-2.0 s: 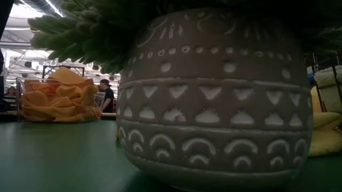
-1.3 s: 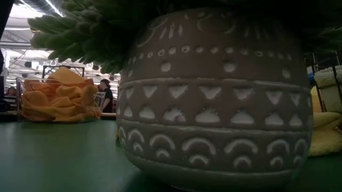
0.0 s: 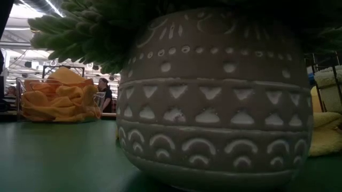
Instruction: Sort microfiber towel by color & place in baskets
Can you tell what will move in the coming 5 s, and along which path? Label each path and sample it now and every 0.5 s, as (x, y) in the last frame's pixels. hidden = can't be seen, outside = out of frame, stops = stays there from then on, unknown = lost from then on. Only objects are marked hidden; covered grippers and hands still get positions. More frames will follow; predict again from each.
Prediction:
yellow microfiber towel: (160, 131) (160, 131) (160, 131) (160, 131) (160, 131) hidden hidden hidden (317, 66) (317, 65) (318, 72)

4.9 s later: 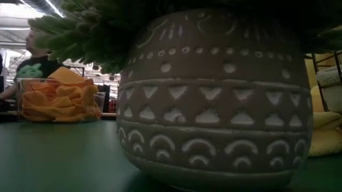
yellow microfiber towel: (317, 72) (319, 71) (321, 69) hidden hidden hidden (312, 86) (314, 92) stops

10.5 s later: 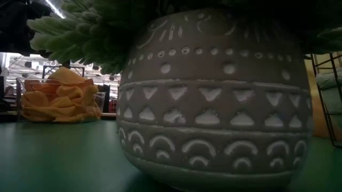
yellow microfiber towel: (317, 77) (310, 83) hidden hidden hidden hidden (316, 82) stops

